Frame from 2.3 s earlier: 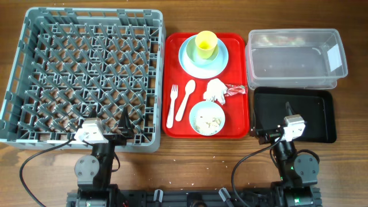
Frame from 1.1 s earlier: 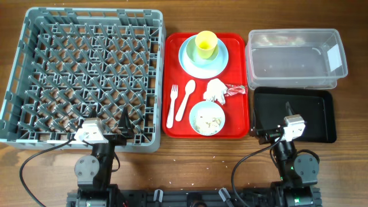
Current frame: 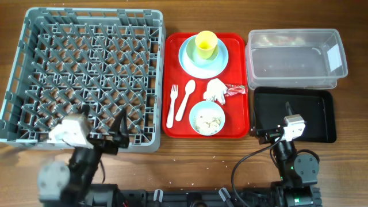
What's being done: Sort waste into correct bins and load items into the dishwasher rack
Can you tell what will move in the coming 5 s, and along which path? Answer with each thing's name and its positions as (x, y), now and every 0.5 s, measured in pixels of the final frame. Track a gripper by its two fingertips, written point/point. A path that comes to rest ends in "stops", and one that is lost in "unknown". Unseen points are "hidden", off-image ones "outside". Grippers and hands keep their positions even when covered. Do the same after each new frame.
left gripper: (86, 105)/(124, 108) (126, 98)/(138, 102) (131, 101)/(134, 112) (134, 100)/(138, 117) (162, 100)/(165, 114) (185, 107)/(189, 117) (201, 114)/(206, 122) (218, 121)/(223, 127) (220, 120)/(226, 126) (187, 91)/(195, 95) (186, 113)/(190, 124)

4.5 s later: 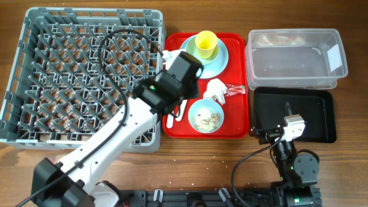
white plastic spoon: (185, 100) hidden hidden hidden (150, 85) stops
white plastic fork: (172, 106) (172, 106) (172, 106) (172, 106) (172, 106) (172, 106) (172, 106) (170, 104) (161, 96) (153, 87) (140, 72)
small light blue bowl: (206, 116) (214, 118) (215, 119) stops
rice and food scraps: (206, 120) (214, 123) (215, 123) stops
left gripper: (187, 91)/(195, 95) (186, 113)/(190, 124) (171, 104)/(175, 111) (155, 95)/(161, 98) (146, 91)/(152, 91) (146, 92)/(154, 92) (162, 102)/(170, 109) (172, 109)/(181, 120) (163, 102)/(171, 110) (154, 95)/(161, 100) (139, 86)/(144, 85)

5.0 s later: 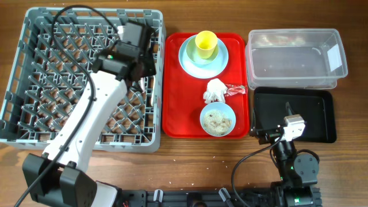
white plastic fork: (140, 72) (144, 86) (150, 89) stops
red candy wrapper: (231, 90) (231, 90) (231, 90) (231, 90) (231, 90) (231, 90) (231, 90) hidden hidden hidden (224, 94)
small light blue bowl: (218, 119) (218, 119) (218, 119) (218, 119) (218, 119) (218, 119) (218, 119) (218, 119) (198, 119) (186, 119) (186, 119)
rice and food scraps: (217, 123) (217, 123) (217, 123) (217, 123) (217, 123) (217, 123) (217, 123) (217, 123) (199, 122) (188, 122) (188, 122)
left gripper: (139, 86)/(144, 85) (141, 98)/(147, 97) (141, 72)/(151, 74) (105, 73)/(119, 86) (84, 73)/(99, 93) stops
right gripper: (254, 109)/(288, 103) (254, 109)/(288, 103) (254, 109)/(288, 103) (254, 109)/(288, 103) (254, 109)/(288, 103) (262, 115)/(283, 101) (258, 112)/(256, 91) (209, 100)/(223, 97) (211, 102)/(222, 99) (211, 101)/(220, 99) (211, 92)/(218, 90)

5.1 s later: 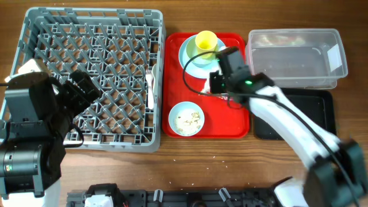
crumpled white napkin: (213, 85) (285, 62) (279, 67) stops
red candy wrapper: (224, 94) (224, 95) (224, 95) (224, 95) (223, 97) (221, 103) hidden hidden (301, 72) stops
small light blue bowl: (186, 119) (186, 119) (186, 119) (186, 119) (186, 119) (186, 119) (186, 119) (186, 119) (186, 119) (186, 119) (216, 110)
rice and food scraps: (188, 122) (188, 122) (188, 122) (188, 122) (188, 122) (188, 122) (188, 122) (188, 122) (188, 122) (188, 122) (216, 114)
right gripper: (212, 89)/(217, 87) (282, 67)/(286, 61) (273, 92)/(267, 72) (242, 98)/(245, 86) (218, 103)/(227, 98) (230, 97)/(235, 94) (269, 73)/(272, 66) (247, 112)/(246, 100) (225, 151)/(220, 133) (184, 126)/(190, 121) (215, 120)/(220, 116)

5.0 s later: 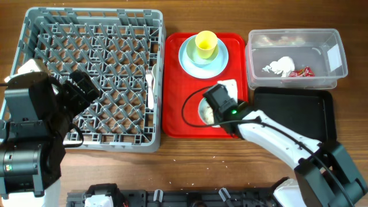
small light blue bowl: (216, 110) hidden hidden hidden (241, 109) (303, 106) (298, 98) (301, 98) (262, 105) (223, 113) (200, 117)
rice and food scraps: (216, 114) hidden hidden hidden hidden (308, 112) (291, 117) (301, 122) (302, 120) stops
right gripper: (215, 120)/(220, 116) (198, 125)/(203, 118) (198, 125)/(203, 118) (198, 124)/(204, 118) (227, 117)/(232, 112) (300, 101)/(302, 95) (306, 98)/(309, 94) (312, 99)/(315, 94) (264, 106)/(267, 101) (215, 112)/(220, 107) (224, 114)/(228, 107)

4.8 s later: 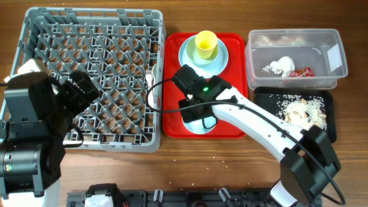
small light blue bowl: (200, 117) (200, 117) (200, 117) (200, 117) (200, 117) (200, 117) (200, 115) (187, 82) (150, 20) (145, 33) (146, 28)
left gripper: (84, 73)/(99, 93) (84, 73)/(99, 93) (84, 73)/(99, 93) (85, 68)/(99, 89) (110, 71)/(121, 90) (166, 99)/(175, 110) (212, 119)/(219, 124) (194, 84)/(197, 89) (146, 12)/(143, 19) (127, 9)/(128, 34) (134, 8)/(132, 34)
right gripper: (186, 116)/(192, 111) (279, 110)/(281, 102) (335, 106)/(335, 96) stops

